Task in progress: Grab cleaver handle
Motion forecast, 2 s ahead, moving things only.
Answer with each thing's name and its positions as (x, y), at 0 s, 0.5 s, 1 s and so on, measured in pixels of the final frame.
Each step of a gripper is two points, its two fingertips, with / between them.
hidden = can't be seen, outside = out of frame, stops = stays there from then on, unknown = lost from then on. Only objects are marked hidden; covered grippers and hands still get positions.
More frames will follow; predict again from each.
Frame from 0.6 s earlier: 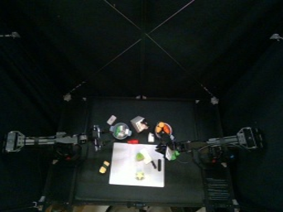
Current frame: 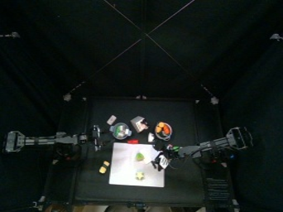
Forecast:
green toy fruit: (140, 157) (139, 157) (138, 158) (135, 160) (135, 161)
right gripper: (152, 162)/(159, 170) (151, 164)/(157, 171) (150, 166)/(154, 172) stops

